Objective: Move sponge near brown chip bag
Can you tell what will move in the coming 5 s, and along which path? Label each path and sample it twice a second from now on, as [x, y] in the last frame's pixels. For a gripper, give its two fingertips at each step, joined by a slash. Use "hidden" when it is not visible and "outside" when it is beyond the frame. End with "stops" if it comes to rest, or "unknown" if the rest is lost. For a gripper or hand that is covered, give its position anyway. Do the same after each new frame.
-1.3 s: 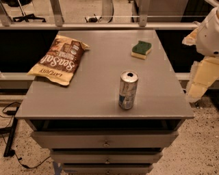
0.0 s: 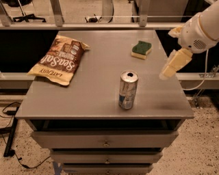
green and yellow sponge: [141, 50] [141, 50] [141, 50] [141, 50] [140, 50] [138, 50] [138, 49] [127, 47] [111, 50] [94, 57] [83, 60]
robot gripper: [162, 77]/[169, 33] [150, 68]/[163, 33] [141, 60]/[160, 36] [136, 57]/[155, 39] [134, 55]/[149, 43] [133, 54]/[144, 45] [133, 52]/[143, 42] [124, 52]/[132, 39] [109, 55]/[115, 42] [93, 61]/[98, 47] [82, 65]/[86, 50]

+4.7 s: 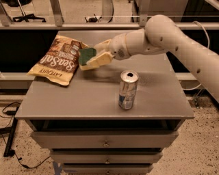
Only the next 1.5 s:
green and yellow sponge: [88, 59] [80, 61] [78, 60] [81, 62]
robot gripper: [87, 64]/[92, 49] [79, 66]/[84, 50] [77, 66]/[81, 50] [83, 69]/[92, 40]

